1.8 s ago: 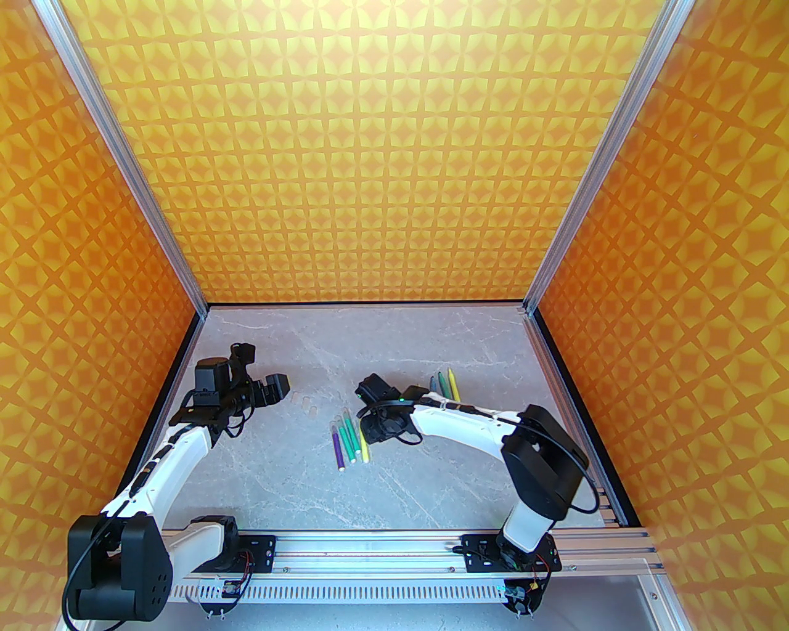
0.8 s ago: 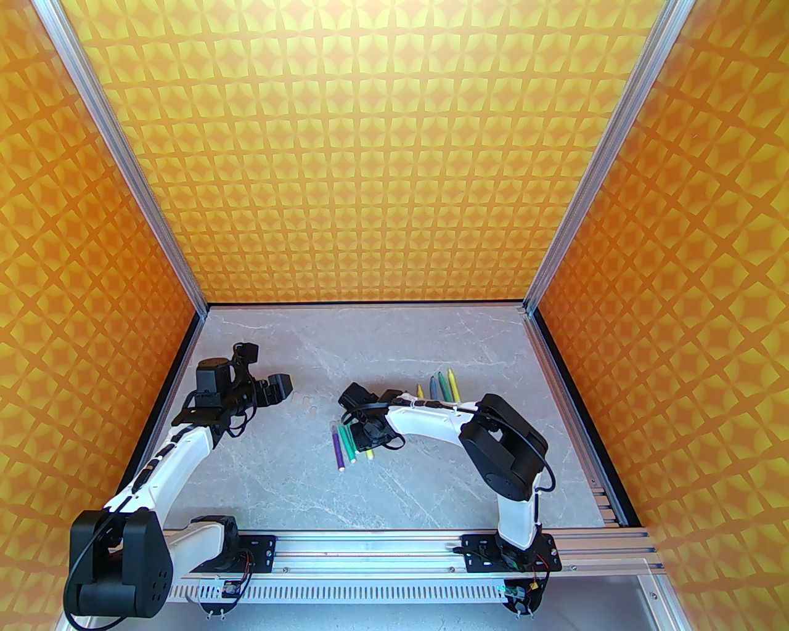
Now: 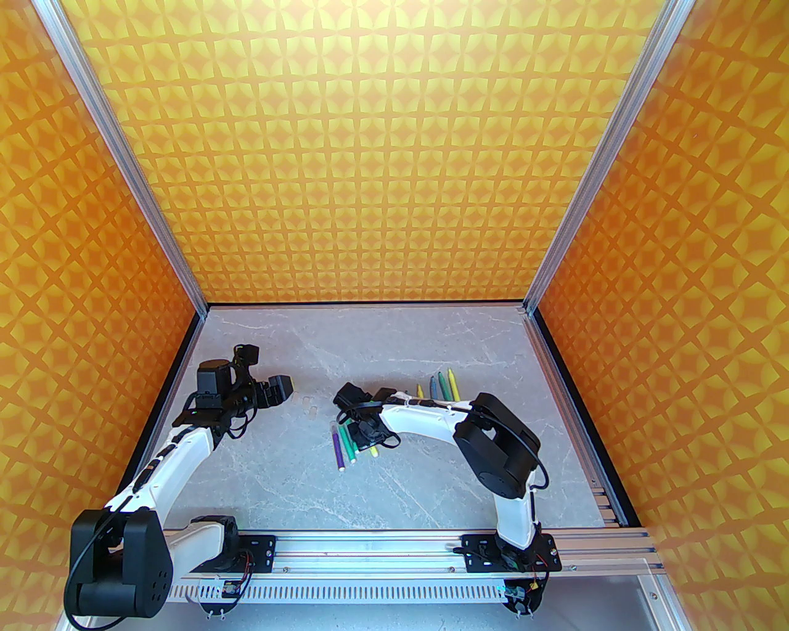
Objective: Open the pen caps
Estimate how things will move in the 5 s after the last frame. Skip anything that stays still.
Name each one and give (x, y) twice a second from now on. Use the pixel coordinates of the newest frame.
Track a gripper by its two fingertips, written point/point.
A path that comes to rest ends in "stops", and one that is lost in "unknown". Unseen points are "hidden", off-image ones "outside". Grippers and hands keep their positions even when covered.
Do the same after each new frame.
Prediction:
yellow highlighter pen: (369, 434) (369, 414) (354, 409) (354, 410) (354, 410) (354, 411) (358, 413) (373, 419) (382, 419) (387, 416) (390, 414)
clear pen cap: hidden (359, 393) (344, 389) (344, 389) (344, 389) (344, 388) (340, 383) (320, 364) hidden hidden hidden
left gripper: (293, 385)/(291, 394) (312, 386)/(308, 394) (341, 388)/(340, 396) (349, 387)/(347, 393) (350, 386)/(349, 390) (350, 385)/(349, 389) (346, 381)/(344, 384) (323, 362)/(322, 366) (298, 365)/(297, 368) (271, 381)/(270, 383) (260, 388)/(258, 391)
right gripper: (366, 436)/(372, 434) (366, 419)/(372, 417) (355, 418)/(361, 414) (354, 418)/(360, 414) (353, 417)/(359, 414) (353, 417)/(359, 413) (357, 418)/(363, 414) (370, 424)/(377, 420) (380, 424)/(386, 421) (386, 421)/(392, 418) (388, 419)/(395, 417)

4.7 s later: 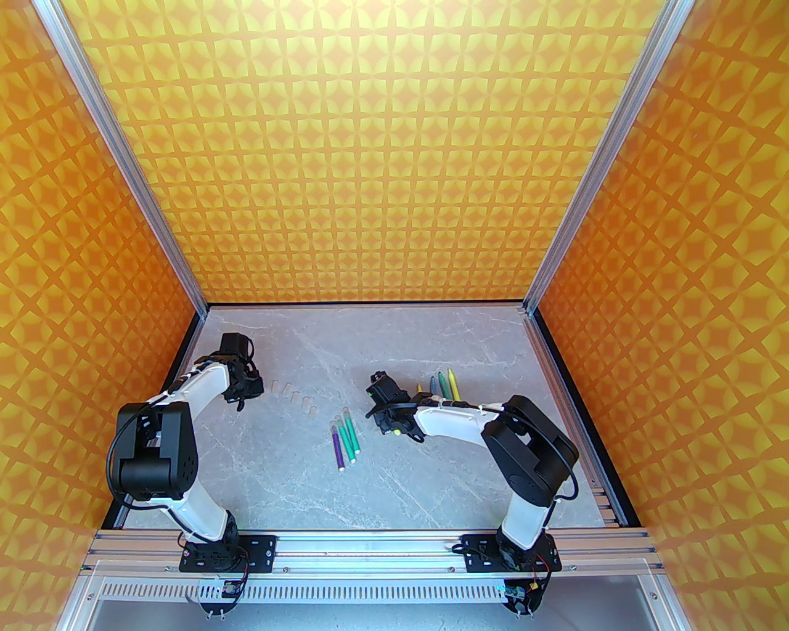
green highlighter pen: (353, 431) (353, 431) (353, 431) (353, 431) (353, 431) (353, 431) (356, 430) (360, 426) (362, 409) (351, 404) (348, 406)
clear pen cap: (346, 413) (346, 413) (346, 413) (346, 413) hidden hidden hidden hidden (351, 385) (341, 384) (337, 386)
left gripper: (260, 387)/(259, 389) (260, 389)/(258, 391) (260, 391)/(256, 393) (261, 391)/(251, 394) (271, 381)/(265, 388) (281, 377)/(277, 387) (282, 375)/(278, 385) (288, 375)/(285, 385) (301, 375)/(299, 384) (329, 383)/(328, 391) (340, 387)/(339, 392)
right gripper: (388, 419)/(394, 417) (387, 420)/(396, 417) (386, 420)/(397, 417) (376, 417)/(388, 412) (348, 430)/(360, 425) (346, 434)/(359, 429) (352, 431)/(360, 428) (357, 427)/(363, 425) (359, 413)/(365, 410) (351, 411)/(357, 407) (347, 413)/(353, 409)

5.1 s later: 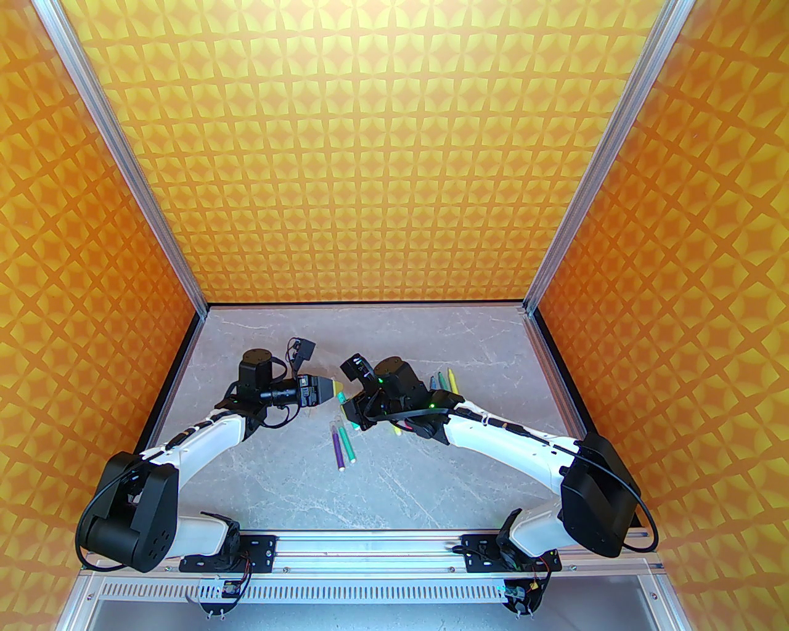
green highlighter pen: (348, 407) (346, 407) (346, 405) (348, 407) (357, 414) (367, 422) (374, 415) (376, 422) stops
clear pen cap: (337, 387) (335, 386) (335, 383) (335, 383) (319, 378) (302, 372) hidden hidden (277, 429) stops
left gripper: (341, 387)/(340, 392) (340, 385)/(339, 388) (340, 382)/(339, 386) (340, 382)/(339, 386) (323, 377)/(322, 380) (306, 371)/(304, 375) (281, 407)/(280, 409) (279, 422)/(276, 423) (281, 423)/(275, 425) (286, 410)/(279, 417) (290, 394)/(286, 404)
right gripper: (346, 413)/(353, 409) (345, 413)/(351, 409) (344, 412)/(350, 408) (346, 414)/(353, 410) (356, 420)/(362, 417) (366, 426)/(372, 423) (371, 420)/(377, 417) (374, 425)/(380, 422) (371, 426)/(382, 420) (369, 425)/(380, 419) (354, 430)/(366, 424)

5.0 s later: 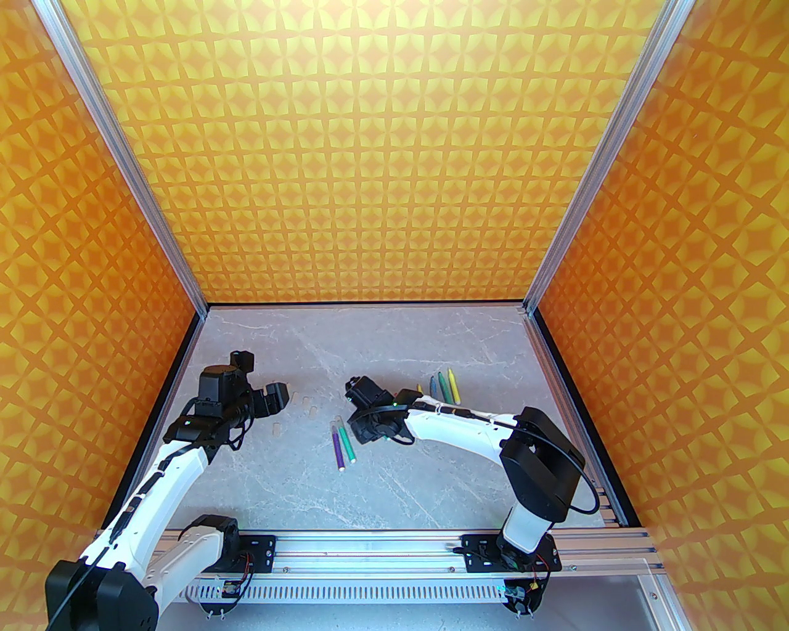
green highlighter pen: (346, 441) (347, 440) (347, 439) (350, 437) (346, 425) (335, 410) (333, 412) (331, 413) (331, 412) (334, 413) (337, 415)
clear pen cap: (339, 422) hidden hidden hidden hidden (323, 391) stops
left gripper: (290, 394)/(286, 404) (291, 393)/(288, 403) (293, 392)/(289, 402) (294, 391)/(291, 401) (302, 390)/(299, 400) (315, 390)/(312, 399) (321, 390)/(320, 398) stops
right gripper: (354, 430)/(366, 424) (349, 435)/(361, 429) (345, 439)/(355, 434) (347, 440)/(353, 436) (345, 429)/(351, 425) (335, 417)/(341, 413) (332, 419)/(338, 415) (330, 419)/(336, 415) (329, 417)/(335, 413) (331, 418)/(337, 414) (336, 420)/(342, 415)

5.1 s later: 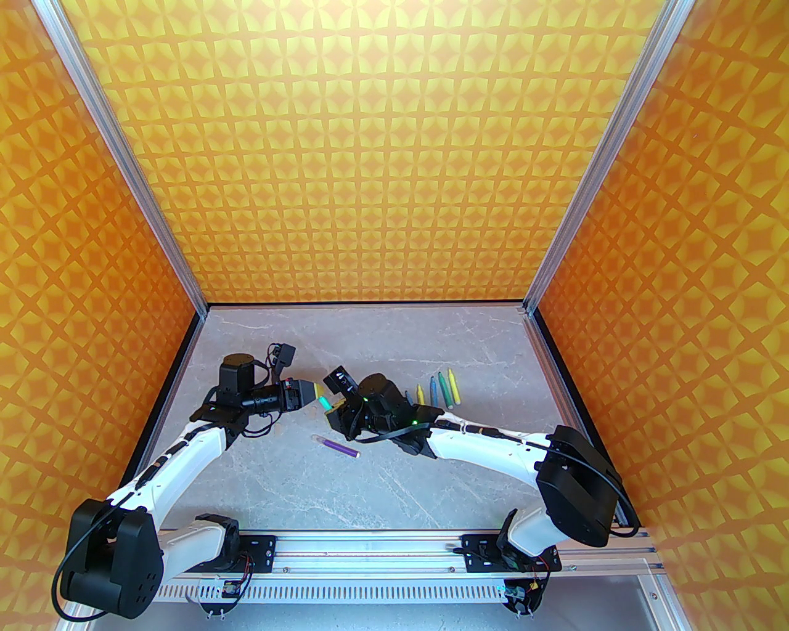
green highlighter pen: (338, 415) (354, 428) (360, 422) (363, 425) stops
purple highlighter pen: (335, 446) (335, 446) (335, 446) (335, 446) (335, 446) (335, 446) (335, 446) (336, 445) (331, 442) (313, 439) (295, 437)
clear pen cap: (317, 392) (292, 374) hidden hidden hidden hidden (263, 433) stops
left gripper: (323, 389)/(322, 393) (297, 372)/(296, 376) (273, 393)/(272, 396) (264, 419)/(262, 421) (266, 427)/(262, 429) (271, 423)/(263, 428) (274, 411)/(267, 418) (275, 398)/(270, 406) (280, 396)/(275, 405) (286, 394)/(281, 403) (292, 392)/(287, 402)
right gripper: (337, 420)/(343, 415) (354, 433)/(359, 428) (359, 427)/(364, 422) (362, 429)/(367, 424) (362, 431)/(369, 425) (349, 441)/(358, 431) (337, 451)/(345, 440) (338, 451)/(344, 442) (337, 445)/(341, 439) (330, 440)/(335, 435) (324, 435)/(329, 430)

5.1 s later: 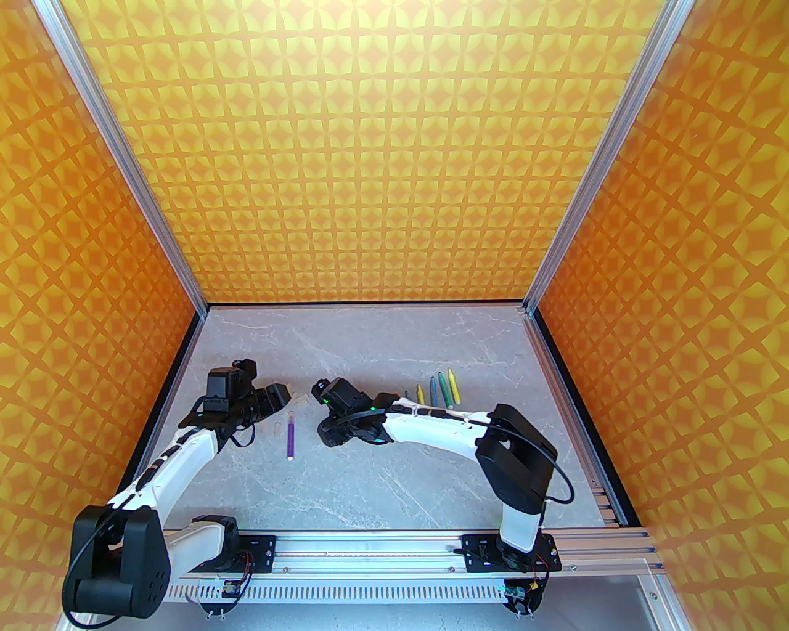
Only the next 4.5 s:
purple highlighter pen: (291, 436) (288, 437) (285, 438) hidden hidden hidden (333, 438) stops
left gripper: (293, 392)/(288, 402) (292, 412)/(284, 418) (291, 433)/(279, 435) (301, 441)/(290, 441) (318, 441)/(311, 441) (333, 442)/(326, 442) (330, 426)/(321, 430) (301, 406)/(294, 413) (287, 398)/(281, 406) (288, 395)/(283, 403)
right gripper: (323, 434)/(328, 429) (332, 429)/(338, 424) (340, 424)/(348, 419) (350, 422)/(359, 417) (359, 422)/(369, 417) (367, 423)/(377, 418) (366, 423)/(377, 418) (340, 426)/(353, 423) (325, 432)/(338, 430) (325, 438)/(339, 436)

